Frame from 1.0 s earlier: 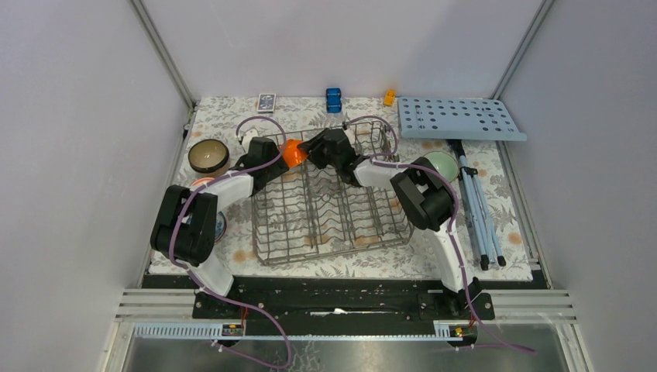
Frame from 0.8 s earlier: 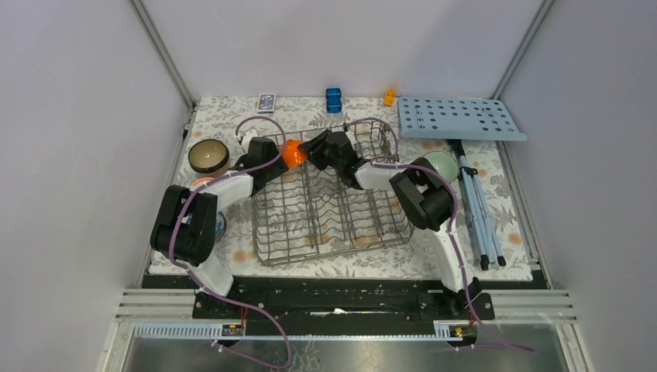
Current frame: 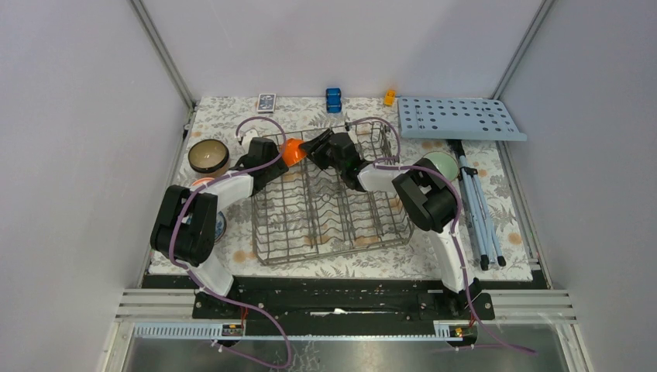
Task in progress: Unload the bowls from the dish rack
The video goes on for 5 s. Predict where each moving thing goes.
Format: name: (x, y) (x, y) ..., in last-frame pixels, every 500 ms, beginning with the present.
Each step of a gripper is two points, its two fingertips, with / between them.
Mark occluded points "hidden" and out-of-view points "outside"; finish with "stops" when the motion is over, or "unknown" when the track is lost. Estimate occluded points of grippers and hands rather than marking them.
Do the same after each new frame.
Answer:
orange bowl with white inside: (294, 152) (291, 149) (288, 147) (288, 145) (288, 143) (287, 139) (296, 136) (323, 171) (349, 213) (350, 239) (345, 248)
robot's left gripper: (266, 174)/(282, 166) (266, 174)/(282, 166) (266, 174)/(282, 166) (266, 174)/(282, 166) (259, 168)/(276, 159) (248, 163)/(269, 151) (241, 161)/(266, 146) (238, 141)/(263, 124) (272, 160)/(299, 158) (307, 194)/(335, 208) (313, 215)/(334, 233)
robot's right gripper: (300, 146)/(307, 153) (295, 142)/(299, 148) (290, 141)/(295, 147) (288, 141)/(290, 143) (285, 138)/(286, 139) (287, 135)/(287, 136) (291, 128)/(291, 129) (314, 185)/(315, 183) (353, 245)/(353, 243) (354, 266)/(354, 264) (354, 266)/(353, 265)

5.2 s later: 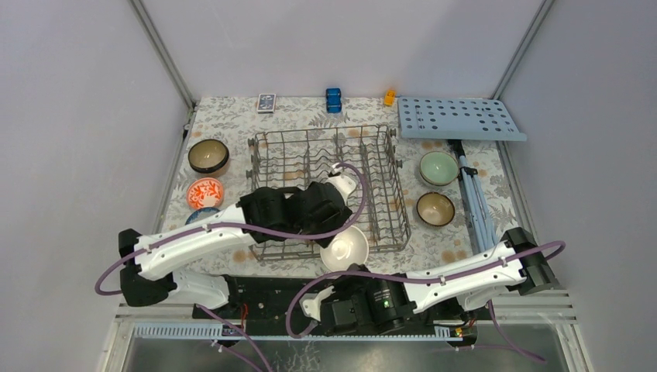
orange bowl with white inside: (344, 249) (343, 249) (341, 249) (323, 223) (269, 198) (215, 174) (206, 179) (205, 184) (206, 187) stops
robot's left gripper: (315, 217)/(332, 231) (323, 222)/(332, 231) (328, 229)/(328, 229) (307, 198)/(307, 198) (226, 177)/(226, 176) (197, 186)/(197, 186) (188, 195)/(188, 195) (192, 202)/(192, 202) (192, 205)/(195, 199) (188, 209)/(199, 190) (182, 201)/(197, 176)
robot's right gripper: (353, 267)/(352, 265) (353, 265)/(352, 264) (352, 266)/(350, 262) (341, 287)/(336, 254) (322, 284)/(334, 250) (317, 269)/(339, 241) (331, 269)/(352, 242) stops

